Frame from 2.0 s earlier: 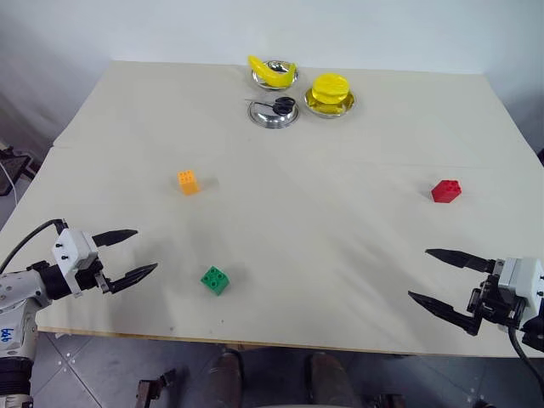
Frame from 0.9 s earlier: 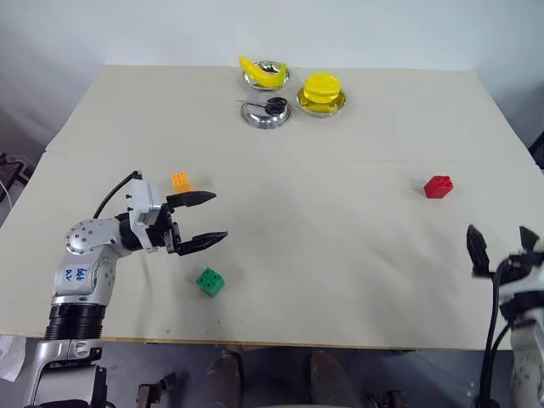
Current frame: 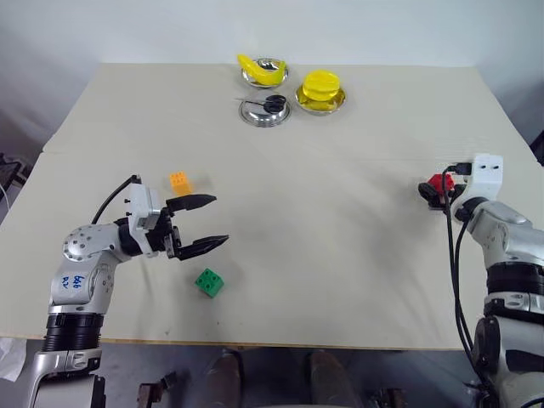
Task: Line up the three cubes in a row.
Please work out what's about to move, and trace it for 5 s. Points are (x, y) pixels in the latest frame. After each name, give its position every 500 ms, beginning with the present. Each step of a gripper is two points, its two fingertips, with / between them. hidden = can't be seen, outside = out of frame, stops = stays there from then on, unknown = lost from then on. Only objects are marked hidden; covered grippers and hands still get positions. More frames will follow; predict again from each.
red cube: (440, 184) (433, 190) (376, 218) (366, 236) (367, 241) (374, 243) (371, 243) (372, 243) (374, 244) (376, 245) (380, 246)
green cube: (209, 283) (208, 283) (209, 283) (207, 284) (207, 284) (214, 280) (212, 281) (213, 280) (214, 279) (231, 274) (270, 257)
orange cube: (180, 184) (179, 184) (179, 184) (176, 184) (176, 184) (186, 182) (183, 184) (185, 184) (186, 183) (188, 182) (194, 181)
left gripper: (217, 198)/(230, 236) (216, 198)/(228, 237) (209, 201)/(222, 239) (203, 206)/(216, 243) (190, 201)/(205, 237) (115, 237)/(141, 257) (118, 253)/(137, 279) (169, 259)/(175, 295) (230, 252)/(223, 294) (233, 258)/(230, 286) (267, 246)/(266, 266)
right gripper: (460, 184)/(421, 185) (439, 189)/(418, 193) (361, 213)/(361, 230) (354, 224)/(354, 244) (363, 196)/(363, 233) (382, 201)/(375, 246) (385, 239)/(387, 288) (385, 248)/(391, 298) (386, 251)/(394, 303) (397, 255)/(403, 306) (421, 260)/(423, 310)

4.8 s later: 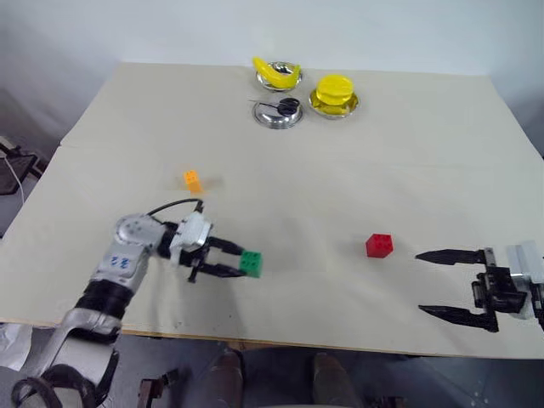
green cube: (251, 263) (300, 246) (318, 239) stops
orange cube: (193, 181) (195, 180) (194, 180) (193, 180) (194, 180) (194, 180) (194, 180) (209, 190) (226, 203) (243, 228) (250, 233)
left gripper: (247, 252)/(246, 274) (297, 237)/(296, 255) (309, 228)/(306, 255) (239, 216)/(245, 252) (165, 207)/(189, 232) (172, 194)/(201, 207) (180, 181)/(214, 183) (206, 187)/(229, 195) (235, 198)/(241, 214) (251, 222)/(252, 242) (255, 224)/(255, 245)
right gripper: (415, 257)/(417, 307) (431, 264)/(431, 314) (435, 262)/(432, 312) (418, 234)/(409, 280) (398, 213)/(385, 257) (394, 212)/(380, 255) (389, 210)/(374, 253) (401, 221)/(385, 263) (418, 230)/(400, 273) (428, 241)/(412, 285) (428, 237)/(411, 282)

